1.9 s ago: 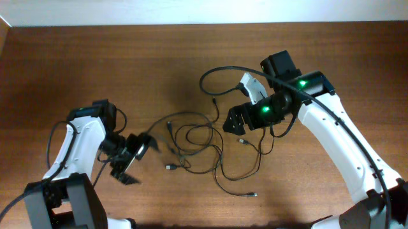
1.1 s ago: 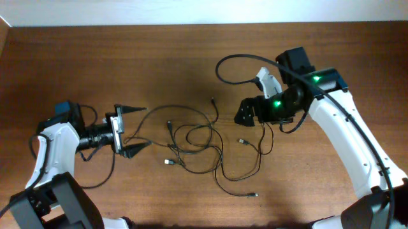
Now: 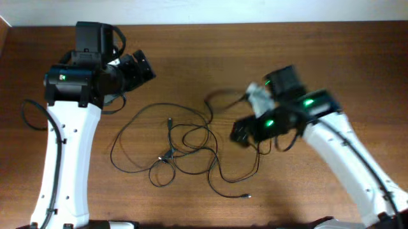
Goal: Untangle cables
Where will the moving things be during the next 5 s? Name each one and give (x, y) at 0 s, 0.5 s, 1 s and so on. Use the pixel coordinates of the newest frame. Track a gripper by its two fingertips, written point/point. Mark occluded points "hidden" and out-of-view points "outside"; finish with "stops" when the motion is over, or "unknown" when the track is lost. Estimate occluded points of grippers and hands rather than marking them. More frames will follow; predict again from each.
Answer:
long thin black cable: (205, 149) (205, 149) (204, 148) (202, 122) (219, 88) (257, 64) (279, 72) (274, 83) (271, 113) stops
thin kinked black cable: (222, 156) (222, 156) (221, 156) (223, 149) (224, 145) (220, 144) (207, 141) (192, 139) (185, 137) (188, 141) (188, 141)
thick dark USB cable: (158, 137) (158, 137) (158, 137) (165, 131) (171, 128) (175, 127) (175, 119) (172, 116) (172, 120) (175, 120) (175, 120)
robot's left gripper: (121, 88)/(150, 69) (112, 91)/(141, 69) (112, 92)/(141, 70) (126, 92)/(155, 73) (181, 100)/(209, 92) (178, 115)/(205, 108) (140, 120)/(167, 112) (112, 128)/(139, 115) (173, 116)/(189, 113) (165, 112)/(177, 96) (159, 121)/(170, 96)
robot's right gripper: (233, 136)/(259, 127) (213, 147)/(231, 141) (210, 144)/(210, 144) (216, 81)/(216, 81) (220, 65)/(221, 65) outside outside outside outside (273, 77)/(299, 85) (237, 96)/(255, 105)

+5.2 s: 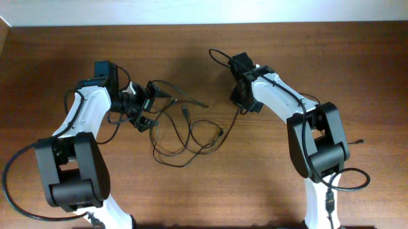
long thin black cable: (271, 114) (263, 105) (278, 117) (284, 118) (329, 89) (338, 82) (338, 80) (351, 101) (357, 99) (363, 97) hidden
thin kinked black cable: (188, 141) (187, 140) (191, 144) (193, 146) (254, 127) (266, 123) (266, 123) (266, 123) (266, 123) (264, 123) (254, 125)
thick dark USB cable: (175, 120) (173, 124) (178, 121) (180, 121) (206, 121) (212, 121) (212, 121) (212, 121) (212, 121) (208, 123) (193, 130)
robot's left gripper: (159, 121)/(170, 96) (138, 132)/(160, 114) (138, 148)/(163, 136) (175, 145)/(188, 126) (178, 125)/(189, 113) (171, 123)/(186, 116) (170, 123)/(186, 116) (174, 105)/(188, 96) (250, 94)/(257, 89) (246, 104)/(246, 104) (211, 118)/(211, 118)
robot's right gripper: (243, 102)/(247, 104) (277, 67)/(277, 67) (357, 76)/(358, 77) (349, 73)/(349, 73) outside outside outside (407, 37)/(407, 37) (401, 41)/(402, 41) (399, 42)/(399, 42) outside

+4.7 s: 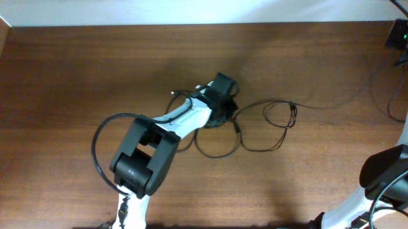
long thin black cable: (370, 94) hidden hidden (385, 95) (390, 117) (391, 123) stops
thin kinked black cable: (261, 123) (249, 126) (242, 127) (242, 127) (242, 127) (238, 127) (231, 127) (223, 122) (214, 116) (223, 107) (223, 107)
thick dark USB cable: (204, 125) (186, 134) (176, 140) (176, 140) (176, 140) (171, 143) stops
robot's left gripper: (228, 112)/(228, 112) (192, 118)/(192, 118) (188, 116)/(188, 116) (188, 116)/(188, 116) (188, 116)/(188, 116) (176, 117)/(200, 108) (133, 77)/(162, 65) (128, 79)/(157, 66) stops
robot's right gripper: (407, 30)/(407, 30) outside outside outside outside (407, 76)/outside (266, 99)/(296, 117) (235, 141)/(247, 160) (252, 106)/(252, 106) (285, 49)/(308, 62) (210, 99)/(234, 115)

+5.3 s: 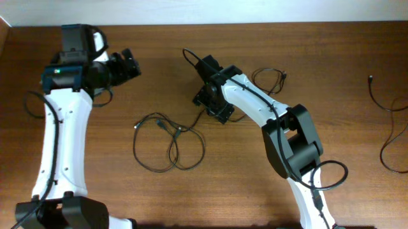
thin kinked black cable: (223, 107) (223, 107) (293, 50) (282, 57) (270, 65) (258, 73) (258, 73) (261, 71) (276, 84) (291, 90) (303, 79)
thick dark USB cable: (168, 145) (170, 146) (254, 78) (248, 78) (243, 78) (237, 79) (236, 80) (237, 80) (253, 84) (260, 86) (260, 88)
robot's left gripper: (111, 80)/(139, 65) (107, 84)/(135, 68) (107, 84)/(135, 68) (107, 84)/(135, 68) (107, 76)/(134, 60) (189, 63)/(208, 77) (246, 58)/(252, 66) (254, 62)/(254, 62) (238, 69)/(249, 52) (255, 96)/(263, 75) (256, 85)/(255, 85)
robot's right gripper: (199, 105)/(217, 118) (210, 115)/(210, 115) (323, 6)/(323, 6) (248, 13)/(248, 13) (259, 10)/(259, 10) (256, 16)/(256, 16) (258, 19)/(258, 19) (263, 21)/(263, 21) (299, 19)/(299, 19) (312, 12)/(312, 12) (377, 20)/(377, 20)

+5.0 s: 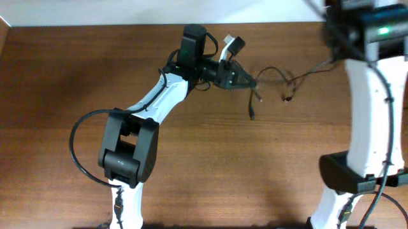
thin kinked black cable: (303, 79) (319, 71) (335, 64) (343, 67) (351, 71) stops
thick dark USB cable: (260, 88) (254, 99) (249, 109) (243, 112) (238, 114) (237, 114) (237, 114) (237, 115) (244, 117) (268, 122) (297, 135)
robot's left gripper: (256, 85)/(255, 85) (197, 125)/(223, 120) (189, 122)/(216, 119) (155, 132)/(184, 137) (122, 127)/(148, 122) (91, 92)/(122, 73) (84, 97)/(116, 78) stops
robot's right gripper: (377, 20)/(377, 20) (392, 32)/(392, 32) (375, 13)/(375, 13) (329, 62)/(362, 71) (251, 70)/(281, 76) (229, 93)/(262, 92) (227, 87)/(255, 86) (225, 98)/(251, 99) (237, 101)/(237, 101) (316, 102)/(317, 102) outside

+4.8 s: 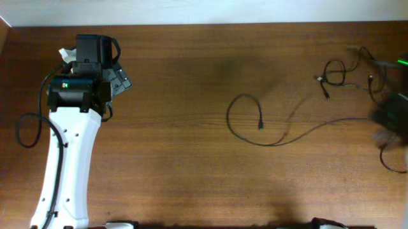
thick dark USB cable: (287, 125) (313, 151) (298, 154) (293, 154) stops
robot's right gripper: (407, 119)/(407, 119) outside (300, 136)/(302, 136) (286, 135)/(321, 142) (288, 130)/(324, 140) (307, 135)/(346, 140) (331, 207)/(372, 200) (319, 166)/(361, 164) (301, 146)/(338, 143) (305, 134)/(340, 135) (303, 136)/(336, 139)

